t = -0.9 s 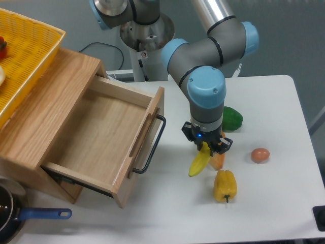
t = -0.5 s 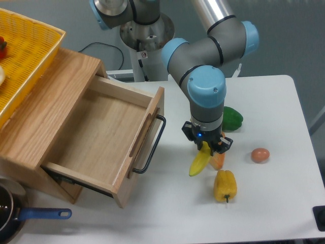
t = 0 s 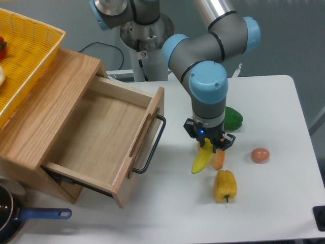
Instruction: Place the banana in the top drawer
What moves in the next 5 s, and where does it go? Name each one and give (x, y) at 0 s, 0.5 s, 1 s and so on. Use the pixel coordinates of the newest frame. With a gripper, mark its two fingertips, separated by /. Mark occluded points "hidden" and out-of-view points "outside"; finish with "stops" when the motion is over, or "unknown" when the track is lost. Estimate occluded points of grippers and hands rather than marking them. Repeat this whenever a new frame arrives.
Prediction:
yellow banana: (206, 146) (210, 136) (214, 127) (212, 110) (200, 92) (180, 81) (161, 78) (146, 87) (133, 100) (127, 107) (122, 114)
gripper: (216, 151)/(204, 146) (219, 141)/(207, 137) (224, 128)/(211, 124) (223, 113)/(209, 110) (209, 99)/(195, 94) (190, 82)/(177, 77) (168, 85)/(154, 80) (158, 92)/(144, 88) (142, 107)/(127, 102) (136, 113)/(122, 109) (132, 118)/(117, 113)

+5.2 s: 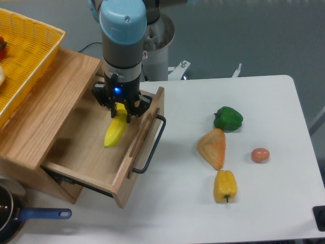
yellow banana: (119, 117) (116, 120) (111, 121) (108, 122) (106, 122) (105, 122) (104, 123) (106, 127) (108, 131) stops
gripper: (129, 120)/(115, 116) (127, 122)/(113, 118) (121, 123)/(107, 118) (119, 124)/(104, 119) (117, 124)/(103, 120) (115, 124)/(100, 119) (115, 124)/(100, 119) (116, 124)/(100, 119) (122, 123)/(95, 114) (128, 123)/(96, 112) (132, 118)/(101, 107)

